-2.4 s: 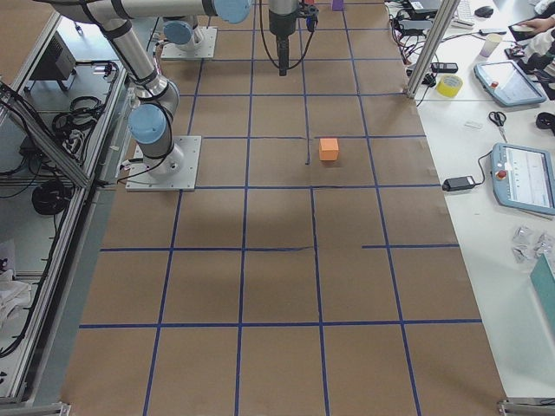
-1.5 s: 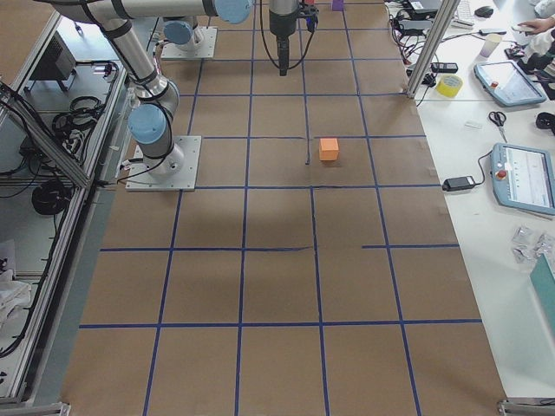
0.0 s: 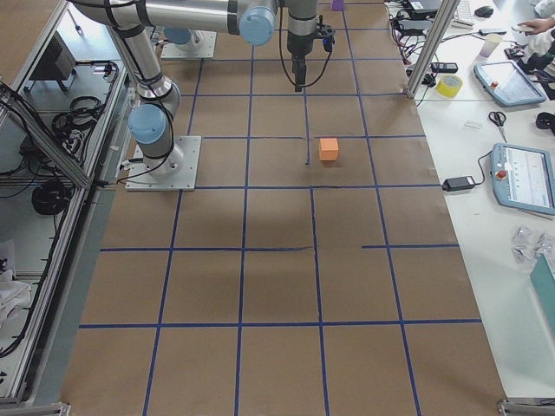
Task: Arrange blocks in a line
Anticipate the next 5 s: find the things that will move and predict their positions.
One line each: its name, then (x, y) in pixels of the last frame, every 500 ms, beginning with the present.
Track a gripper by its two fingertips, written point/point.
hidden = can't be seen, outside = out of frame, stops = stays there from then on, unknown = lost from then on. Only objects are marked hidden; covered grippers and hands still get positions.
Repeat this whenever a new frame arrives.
orange cube: (329, 149) (329, 149) (329, 149) (329, 149) (329, 140) (331, 118) (328, 93) (325, 76) (326, 78) stops
robot's right gripper: (297, 75)/(300, 92) (321, 101)/(327, 118) (335, 127)/(341, 145) (334, 139)/(338, 156) (331, 143)/(334, 159) (333, 127)/(335, 137) (330, 87)/(332, 96) (326, 72)/(328, 80) (327, 74)/(329, 82) (329, 66)/(332, 80) (332, 65)/(335, 78)

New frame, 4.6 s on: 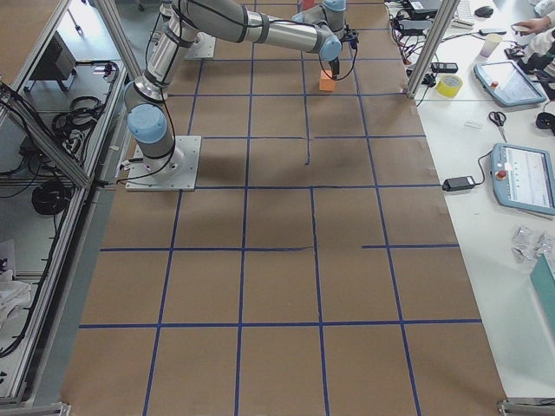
orange cube: (327, 81) (327, 81) (327, 81) (327, 81) (327, 81) (327, 81) (327, 81) (327, 81) (327, 80) (331, 69) (339, 41)
robot's left gripper: outside outside outside/(318, 1) (327, 17)/(329, 28) (333, 43)/(336, 55) (330, 59)/(332, 71) (328, 66)/(330, 79) (327, 70)/(329, 83) (328, 73)/(329, 83) (329, 72)/(331, 79) (342, 44)/(345, 50)
robot's right gripper: (329, 65)/(332, 79) (332, 65)/(335, 78) (332, 67)/(337, 81) (313, 64)/(316, 79) (299, 61)/(301, 76) stops

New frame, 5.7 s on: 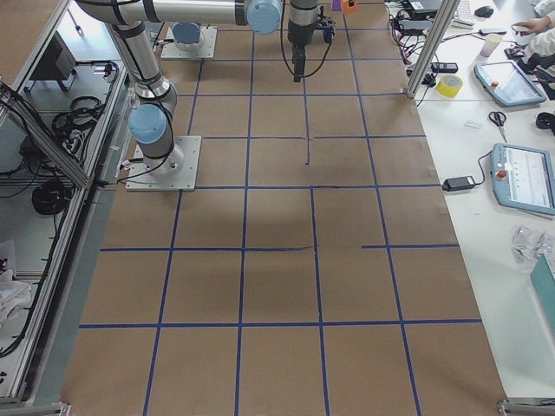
orange cube: (349, 4) hidden hidden hidden (323, 3) stops
robot's left gripper: (345, 0)/(348, 6) outside outside outside outside/(323, 2) outside/(322, 4) (321, 1)/(321, 5) outside/(321, 5) outside outside outside
robot's right gripper: (295, 64)/(297, 81) (297, 66)/(299, 82) (301, 60)/(302, 76) (308, 52)/(308, 70) stops

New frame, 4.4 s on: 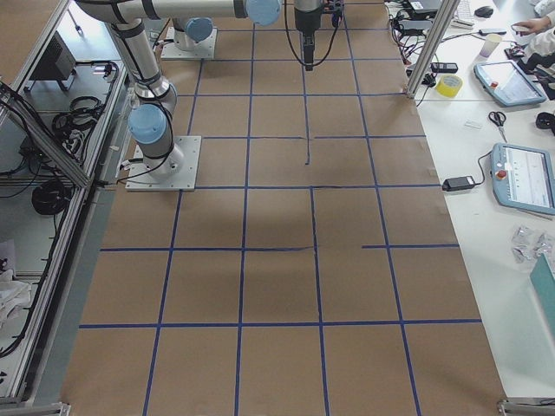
robot's right gripper: (309, 52)/(309, 70) (309, 53)/(309, 70) (309, 54)/(308, 71) (308, 54)/(308, 71) (309, 53)/(309, 71) (309, 55)/(309, 72) (311, 54)/(310, 71) (311, 53)/(311, 70) (311, 51)/(311, 68) (310, 46)/(310, 63) (309, 41)/(309, 59)

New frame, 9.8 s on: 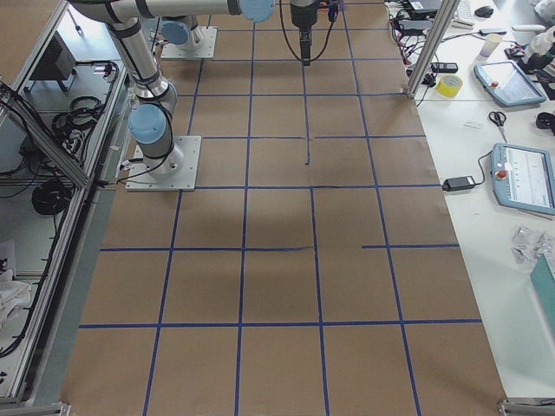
robot's right gripper: (307, 47)/(307, 65) (307, 48)/(307, 66) (306, 49)/(306, 67) (304, 51)/(304, 69) (297, 56)/(296, 73) (296, 57)/(294, 74) (295, 55)/(295, 72) (296, 52)/(296, 70) stops

